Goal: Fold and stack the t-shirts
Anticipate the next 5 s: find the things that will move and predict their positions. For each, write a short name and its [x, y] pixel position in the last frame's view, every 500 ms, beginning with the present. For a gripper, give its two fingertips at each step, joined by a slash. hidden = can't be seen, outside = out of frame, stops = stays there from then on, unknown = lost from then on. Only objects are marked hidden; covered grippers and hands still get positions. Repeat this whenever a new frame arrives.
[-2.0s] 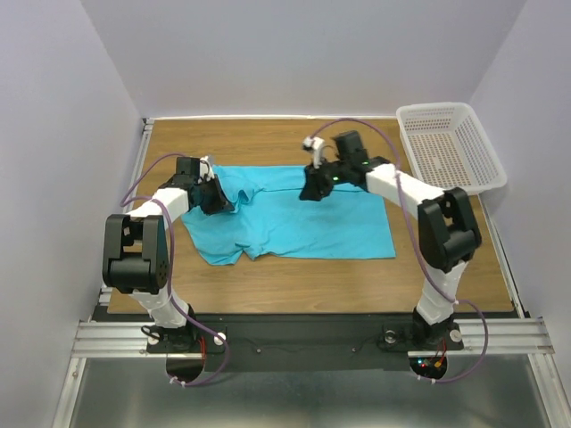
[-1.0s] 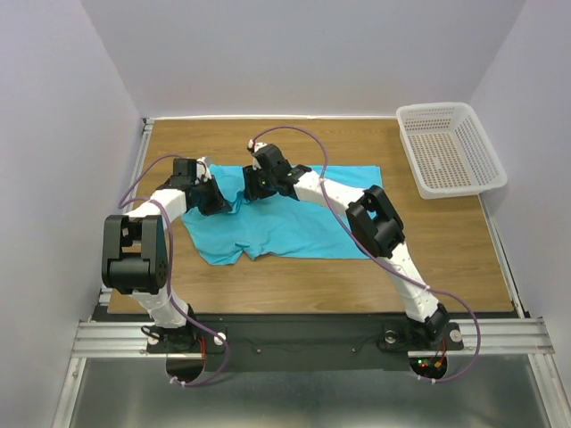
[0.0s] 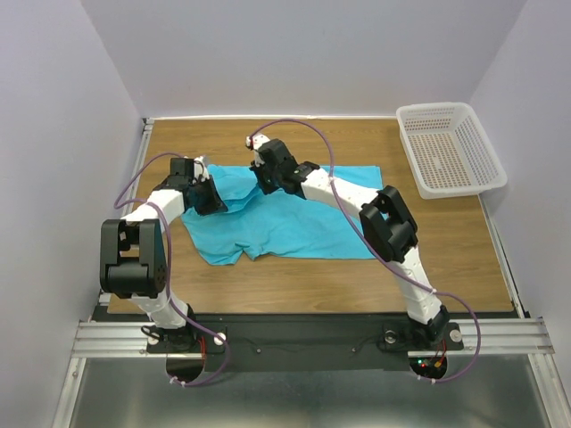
robot's left gripper: [227, 209]/[227, 209] [226, 209]/[226, 209] [222, 214]/[225, 213] [213, 206]/[225, 204] [217, 219]/[228, 216] [222, 215]/[229, 214] [229, 216]/[229, 216] [228, 211]/[228, 211] [226, 228]/[226, 228] [207, 209]/[221, 205] [188, 190]/[198, 182]
robot's right gripper: [262, 183]/[262, 183] [267, 192]/[267, 192] [264, 197]/[266, 195] [262, 201]/[267, 195] [266, 198]/[271, 192] [265, 202]/[271, 196] [266, 201]/[272, 195] [264, 201]/[269, 196] [265, 201]/[270, 195] [272, 193]/[279, 186] [311, 177]/[319, 171]

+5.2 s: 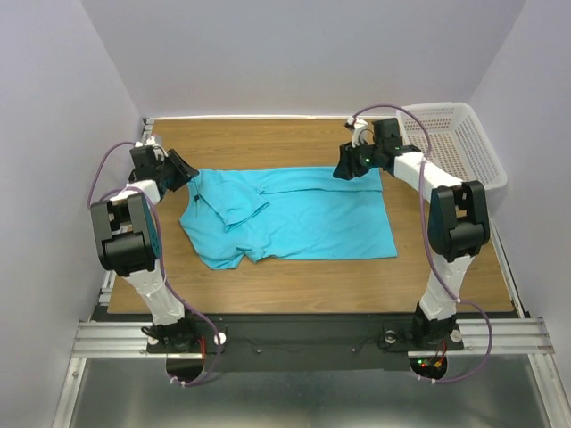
robot's left gripper: [190, 178]/[198, 172] [191, 175]/[198, 171] [195, 174]/[199, 171] [199, 173]/[199, 173] [199, 172]/[199, 172] [191, 167]/[191, 167] [185, 162]/[186, 161] [171, 161]/[178, 156] [211, 201]/[214, 199] [225, 208]/[225, 208] [225, 221]/[225, 221]
robot's right gripper: [332, 175]/[340, 171] [341, 172]/[349, 169] [346, 178]/[354, 175] [363, 184]/[373, 182] [371, 190]/[380, 188] [376, 191]/[378, 190] [376, 190]/[380, 189] [371, 188]/[382, 186] [359, 197]/[368, 190] [356, 209]/[364, 202] [356, 209]/[363, 202]

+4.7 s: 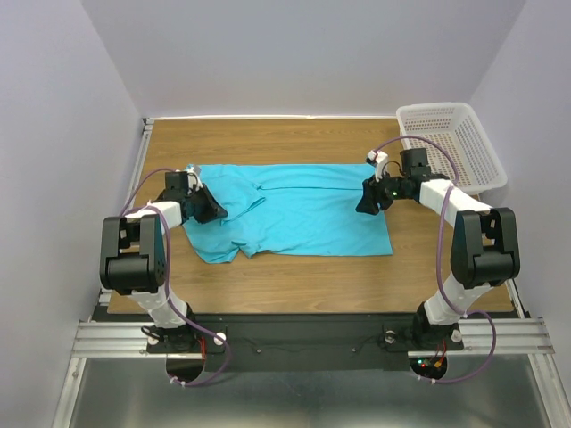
robot's left gripper: [227, 213]/[227, 213] [224, 221]/[224, 221] [193, 199]/[207, 192] [191, 233]/[200, 222] [190, 258]/[198, 246] [201, 247]/[206, 241] [210, 233]/[210, 233] [197, 225]/[197, 225] [194, 228]/[200, 221] [215, 256]/[221, 248] [223, 257]/[227, 252]
robot's right gripper: [356, 209]/[363, 202] [356, 209]/[363, 202] [363, 211]/[371, 200] [374, 252]/[375, 235] [378, 263]/[378, 247] [375, 263]/[374, 248] [374, 251]/[374, 250] [384, 236]/[384, 236] [381, 236]/[381, 236] [377, 239]/[379, 233] [374, 236]/[377, 230]

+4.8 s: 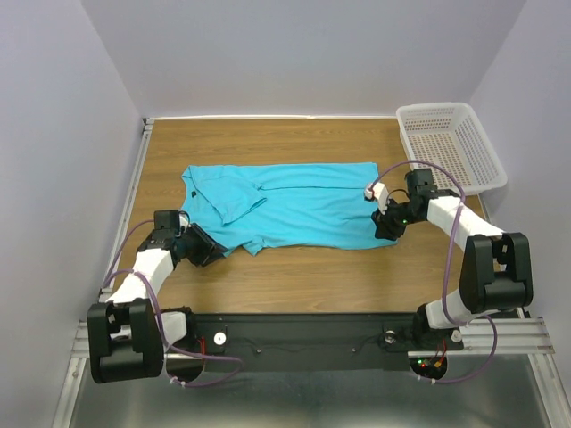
robot's left gripper: [222, 254]/[226, 249] [224, 259]/[228, 254] [222, 251]/[222, 251] [226, 255]/[226, 255] [223, 252]/[223, 252] [213, 259]/[223, 251] [205, 253]/[215, 243] [192, 257]/[200, 247] [201, 251]/[201, 251] [202, 247]/[202, 247] [202, 246]/[202, 246]
robot's right gripper: [375, 236]/[378, 230] [374, 236]/[377, 230] [373, 236]/[376, 230] [372, 234]/[375, 228] [372, 233]/[375, 227] [372, 233]/[374, 226] [371, 233]/[374, 226] [371, 234]/[374, 227] [371, 234]/[374, 228] [380, 250]/[381, 241] [385, 250]/[386, 246]

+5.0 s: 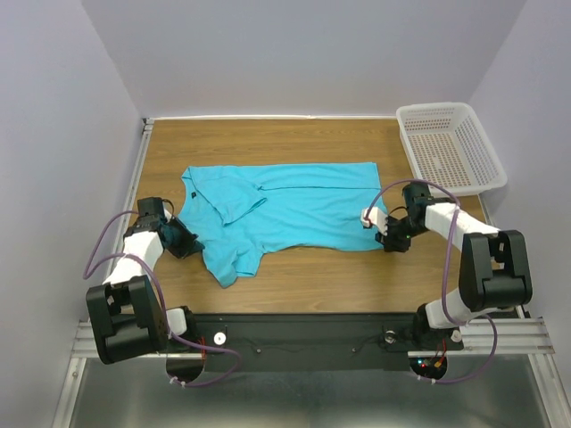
robot's left gripper: [202, 246]/[202, 246] [202, 241]/[202, 241] [198, 237]/[198, 237] [195, 231]/[195, 231] [196, 226]/[196, 226] [196, 226]/[196, 226] [188, 228]/[188, 228] [187, 226]/[187, 226] [189, 234]/[189, 234] [184, 240]/[190, 228] [188, 253]/[194, 242]
robot's right gripper: [385, 250]/[386, 246] [386, 242]/[386, 242] [391, 229]/[391, 229] [387, 224]/[387, 224] [384, 227]/[384, 227] [382, 225]/[382, 225] [382, 222]/[382, 222] [380, 221]/[380, 221] stops

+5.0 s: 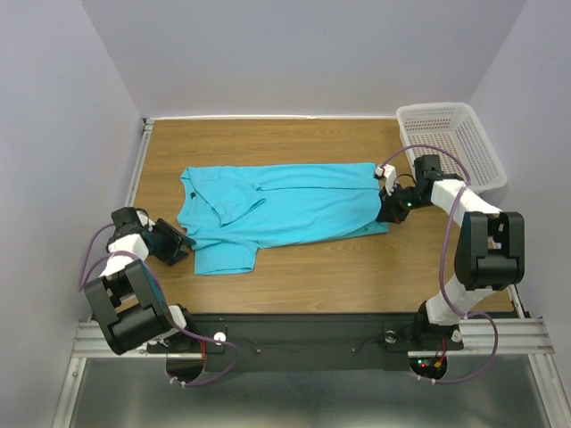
robot's left gripper: [188, 253]/[194, 242] [198, 258]/[203, 251] [204, 254]/[204, 254] [205, 242]/[205, 242] [203, 225]/[203, 225] [205, 213]/[205, 213] [201, 209]/[201, 209] [209, 234]/[209, 234] [210, 233]/[210, 233] [204, 219]/[204, 219] [202, 217]/[202, 217]
robot's right gripper: [377, 220]/[377, 220] [377, 220]/[377, 220] [377, 219]/[377, 219] [378, 219]/[378, 219] [380, 218]/[380, 218] [380, 218]/[380, 218] [377, 217]/[377, 217] [384, 218]/[384, 218] [389, 219]/[389, 219] [385, 224]/[385, 224] [384, 218]/[384, 218]

